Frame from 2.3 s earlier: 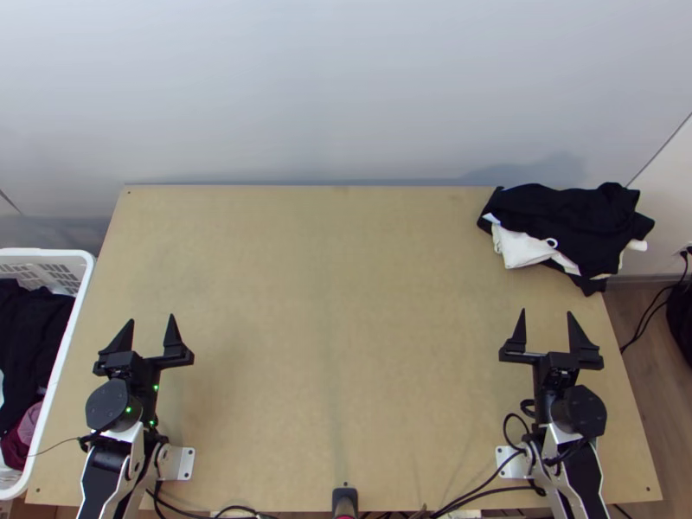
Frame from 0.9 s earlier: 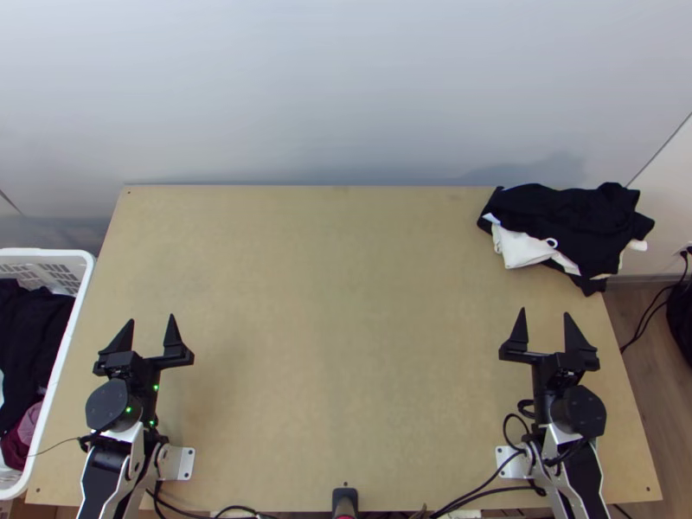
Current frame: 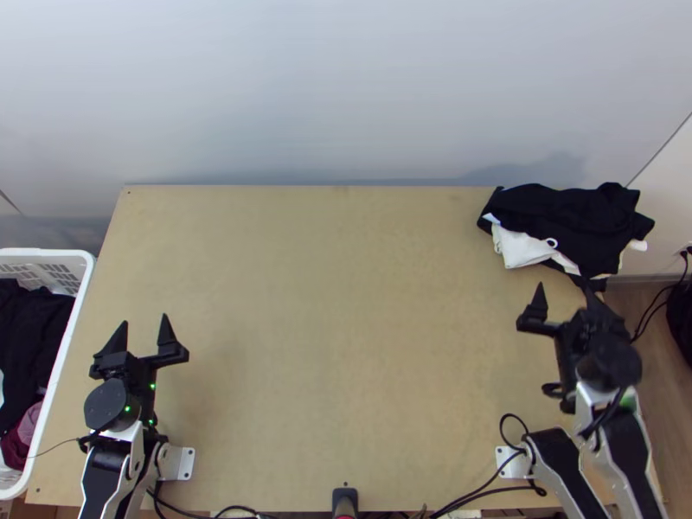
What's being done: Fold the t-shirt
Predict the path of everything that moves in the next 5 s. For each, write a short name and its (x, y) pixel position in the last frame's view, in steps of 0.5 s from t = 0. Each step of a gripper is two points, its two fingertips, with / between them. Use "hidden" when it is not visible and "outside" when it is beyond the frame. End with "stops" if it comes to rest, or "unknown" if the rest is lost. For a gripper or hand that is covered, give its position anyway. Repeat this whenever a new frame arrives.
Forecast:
black t-shirt with white logo: (24, 341) (24, 341) (24, 341) (24, 341) (24, 341) (24, 341) (24, 341) (24, 323) (29, 237) (149, 216) (261, 256)
robot's left gripper: (134, 325)/(174, 317) (101, 324)/(142, 309) (15, 303)/(55, 273) outside outside/(12, 321) (6, 360)/(31, 335) (28, 349)/(28, 349) outside outside (56, 130)/(56, 130) (243, 201)/(244, 201)
robot's right gripper: (537, 280)/(588, 287) (526, 267)/(574, 277) (521, 273)/(569, 283) (521, 277)/(568, 286) (522, 280)/(571, 289) (530, 284)/(579, 294) (532, 285)/(581, 295) (534, 286)/(583, 297) (545, 278)/(596, 291) (551, 276)/(602, 290) (553, 278)/(604, 293)

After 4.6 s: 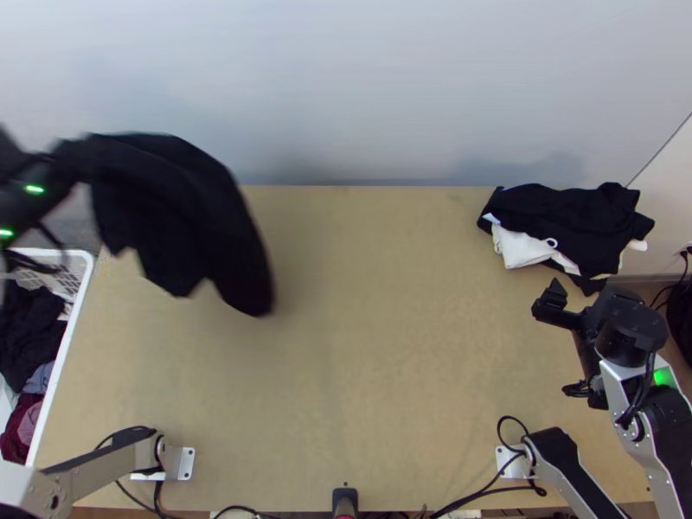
black t-shirt with white logo: (178, 216) (281, 266) (343, 303) (367, 323) (373, 329) (372, 329) (372, 329) (372, 329) (372, 329) (375, 326) (382, 323)
robot's left gripper: (96, 138)/(97, 138) (271, 217)/(272, 217) (384, 285)/(384, 285) (439, 320)/(468, 342) (373, 282)/(411, 301) (281, 272)/(318, 279) (259, 275)/(296, 278) (250, 275)/(287, 276) (252, 279)/(288, 281) (262, 288)/(297, 291) (275, 324)/(310, 331)
robot's right gripper: (551, 276)/(603, 290) (554, 278)/(605, 293) (557, 277)/(608, 293) (559, 279)/(610, 296) (553, 274)/(605, 289) (472, 277)/(520, 277) (385, 271)/(425, 266) (352, 282)/(385, 274) (377, 290)/(385, 288) (406, 265)/(407, 265) (447, 260)/(448, 260)

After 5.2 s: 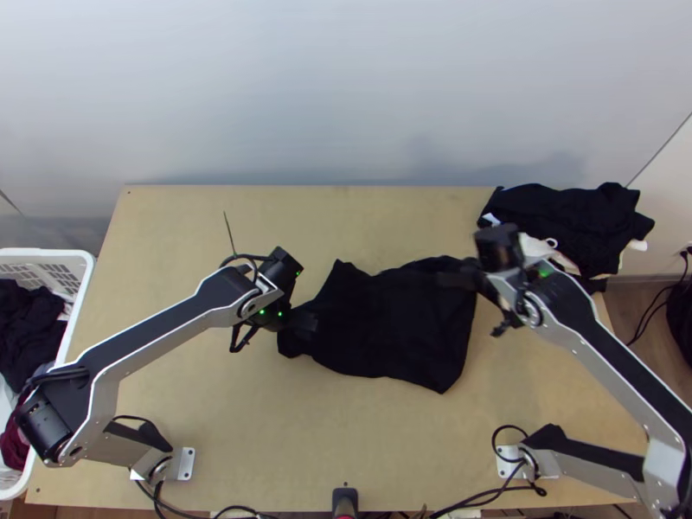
black t-shirt with white logo: (386, 322) (393, 322) (400, 322) (405, 322) (401, 321) (398, 319) (378, 278) (357, 212) (359, 199) (370, 250) (367, 264)
robot's left gripper: (276, 324)/(311, 331) (279, 321)/(310, 327) (297, 318)/(299, 318) (293, 310)/(293, 310) (286, 307)/(286, 307) (282, 305)/(282, 305) (254, 264)/(254, 264) (166, 163)/(166, 163) (103, 107)/(103, 107) (157, 199)/(157, 199) (215, 230)/(215, 230)
robot's right gripper: (469, 265)/(470, 264) (514, 299)/(521, 299) (513, 267)/(556, 282) (460, 258)/(500, 268) (434, 274)/(471, 281) (447, 279)/(451, 280) (482, 229)/(482, 229) (547, 144)/(548, 145) (640, 107)/(641, 107) (596, 171)/(597, 171) (514, 184)/(515, 184)

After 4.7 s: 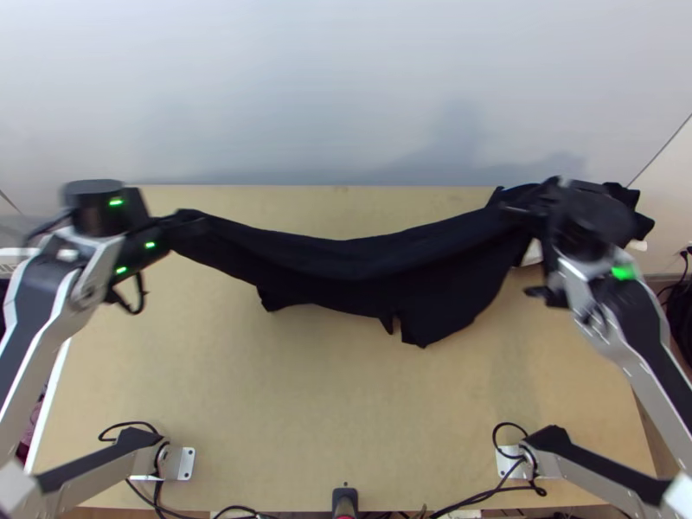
black t-shirt with white logo: (372, 267) (363, 262) (361, 259) (361, 258) (361, 258) (361, 258) (361, 258) (361, 258) (361, 258) (361, 258) (344, 244)
robot's left gripper: (189, 218)/(189, 218) (219, 226)/(219, 226) (219, 225)/(239, 216) (198, 243)/(221, 234) (201, 249)/(225, 243) (220, 248)/(223, 248) (218, 242)/(218, 242) (209, 231)/(209, 231) (206, 229)/(206, 229) (203, 230)/(203, 230) (187, 199)/(187, 199)
robot's right gripper: (555, 181)/(555, 181) (505, 183)/(506, 183) (477, 172)/(512, 182) (477, 160)/(518, 174) (456, 195)/(500, 203) (423, 255)/(465, 255) (416, 293)/(456, 290) (407, 331)/(444, 324) (402, 329)/(434, 324) (417, 308)/(420, 308) (461, 238)/(461, 238)

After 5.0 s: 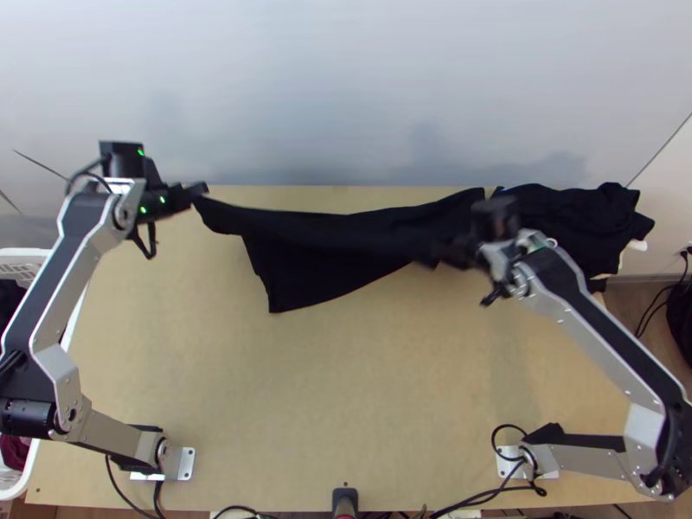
black t-shirt with white logo: (344, 244) (345, 203) (353, 179) (349, 266) (351, 298) (351, 282) stops
robot's left gripper: (187, 199)/(187, 199) (134, 117)/(134, 117) (16, 76)/(16, 76) outside (112, 203)/(112, 203) (177, 184)/(177, 184) (199, 193)/(199, 193) (203, 197)/(203, 197) (193, 206)/(219, 190) (185, 260)/(219, 247) (192, 333)/(229, 327)
robot's right gripper: (461, 238)/(461, 238) (534, 147)/(535, 147) (666, 124)/(667, 124) outside (601, 221)/(601, 221) (513, 194)/(514, 194) (486, 192)/(487, 192) (474, 191)/(477, 191) (458, 179)/(494, 189) (489, 193)/(531, 205) (494, 251)/(539, 259)

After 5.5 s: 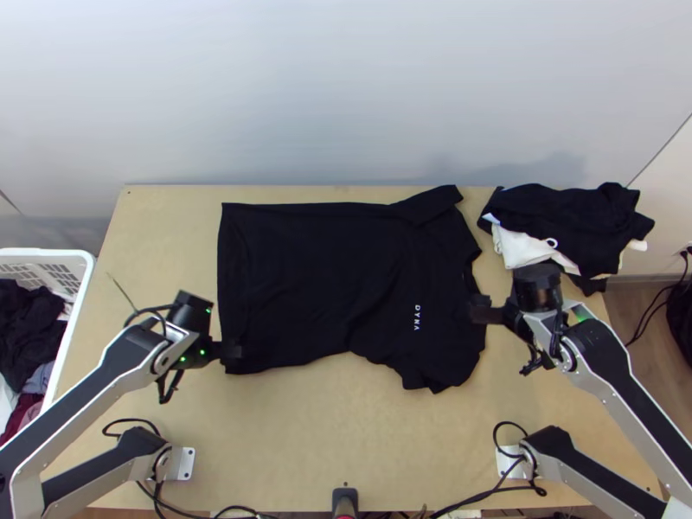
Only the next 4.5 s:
black t-shirt with white logo: (355, 284) (355, 284) (355, 284) (355, 283) (353, 283) (351, 284) (348, 305) (346, 333) stops
robot's left gripper: (205, 353)/(238, 353) (229, 360)/(248, 362) (235, 340)/(235, 340) (221, 326)/(221, 326) (214, 325)/(214, 325) (209, 331)/(209, 331) (207, 370)/(207, 370) (198, 397)/(198, 397) (190, 378)/(220, 383) (173, 289)/(206, 273)
robot's right gripper: (473, 298)/(517, 301) (455, 321)/(497, 320) (434, 352)/(474, 342) (430, 384)/(466, 368) (439, 377)/(450, 371) (445, 350)/(445, 350) (451, 390)/(451, 389) (462, 424)/(464, 420) (453, 430)/(478, 394) (433, 313)/(470, 302)

